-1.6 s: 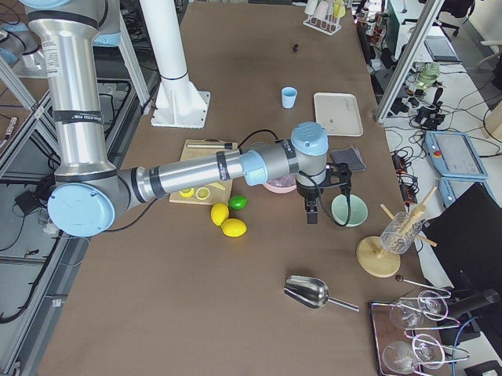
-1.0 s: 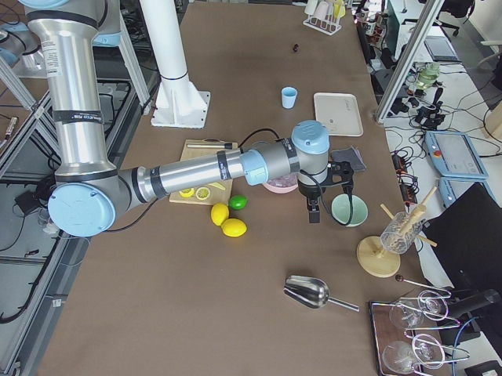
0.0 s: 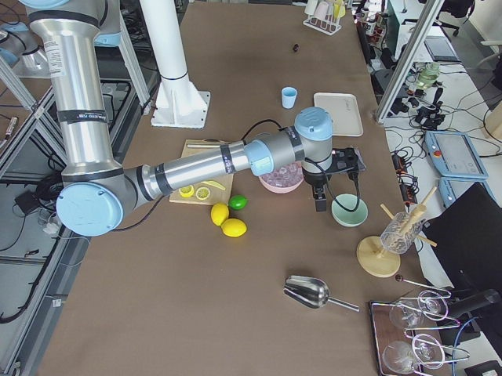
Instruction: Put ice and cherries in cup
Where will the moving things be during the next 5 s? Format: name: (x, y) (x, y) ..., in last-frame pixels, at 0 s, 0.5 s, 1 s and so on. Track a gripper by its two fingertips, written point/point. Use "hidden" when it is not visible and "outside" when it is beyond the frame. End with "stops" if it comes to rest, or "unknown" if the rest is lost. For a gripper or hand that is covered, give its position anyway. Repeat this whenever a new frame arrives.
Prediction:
robot's right gripper: (317, 185)/(320, 210) (318, 184)/(322, 208) (317, 177)/(322, 201) (317, 149)/(324, 170) (302, 140)/(308, 159) (291, 147)/(295, 164) (283, 152)/(288, 169) (283, 159)/(288, 176) (286, 160)/(291, 176) (288, 161)/(293, 176) (289, 166)/(293, 177)

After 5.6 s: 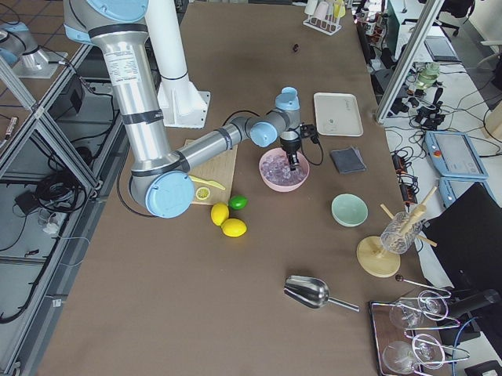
robot's right gripper: (292, 169)/(293, 170) (293, 165)/(293, 165) (291, 160)/(294, 169) (288, 158)/(290, 173) (286, 162)/(288, 177) (286, 166)/(288, 177) (286, 167)/(288, 174) (288, 164)/(290, 171) (290, 167)/(290, 167) (295, 163)/(295, 163) (296, 162)/(296, 168)

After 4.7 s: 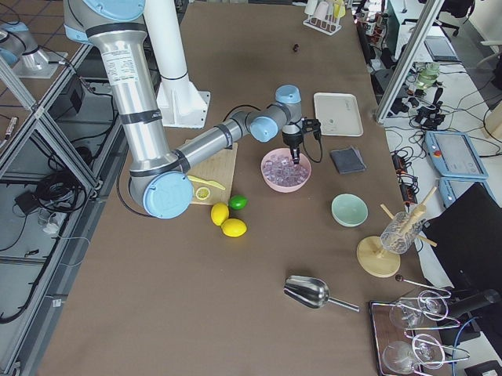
clear ice cube: (289, 176) (289, 176) (289, 176) (289, 176) (289, 176) (292, 171) (295, 166) (305, 143) (310, 120) (309, 100) (307, 84)
robot's right gripper: (296, 163)/(296, 163) (295, 160)/(296, 170) (291, 163)/(292, 174) (289, 165)/(291, 177) (288, 167)/(289, 176) (288, 169)/(288, 173) (292, 163)/(292, 167) (303, 145)/(304, 150) (312, 106)/(314, 111) (310, 84)/(312, 89) (305, 78)/(307, 82)

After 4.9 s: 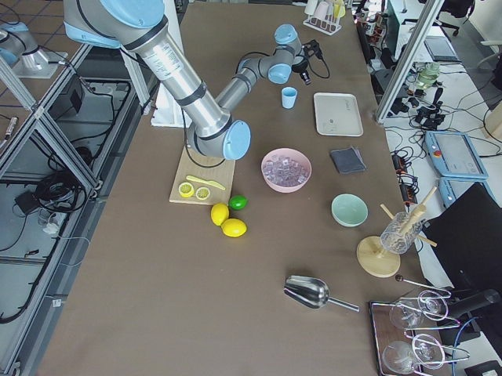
clear ice cube: (308, 84) (299, 88) (293, 90) hidden hidden hidden hidden hidden hidden hidden hidden
robot's right gripper: (306, 79)/(309, 83) (295, 83)/(297, 87) (289, 84)/(292, 91) (290, 76)/(297, 90) (298, 86)/(305, 101) (305, 97)/(310, 113) (304, 123)/(306, 140) (304, 148)/(302, 165) (308, 155)/(301, 171) (306, 163)/(300, 176) (306, 168)/(299, 180)

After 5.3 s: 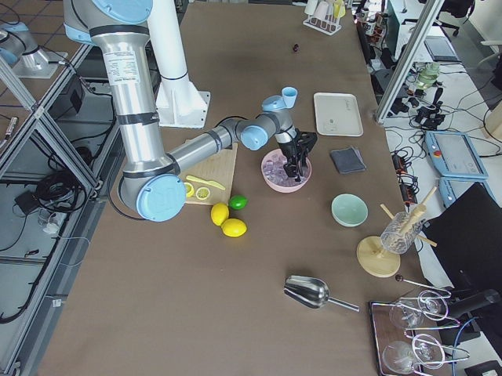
clear ice cube: (296, 182) (297, 183) (299, 180) (302, 177) (305, 161) (311, 129) (318, 97) (304, 90) (299, 90) (294, 91) (290, 92)
robot's right gripper: (305, 170)/(298, 181) (304, 173)/(297, 184) (303, 175)/(297, 184) (302, 174)/(300, 178) (306, 166)/(304, 169) (316, 126)/(315, 130) (317, 92)/(316, 96) (303, 83)/(303, 87) (293, 85)/(294, 88) (289, 84)/(290, 88) (289, 83)/(291, 89)

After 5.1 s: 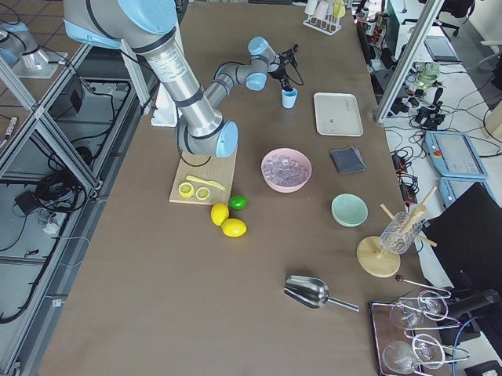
robot's right gripper: (289, 82)/(291, 89) (295, 78)/(300, 92) (304, 93)/(308, 109) (301, 120)/(306, 137) (289, 154)/(294, 172) (279, 169)/(283, 183) (276, 171)/(281, 183) (273, 166)/(278, 178) (275, 170)/(281, 180) stops

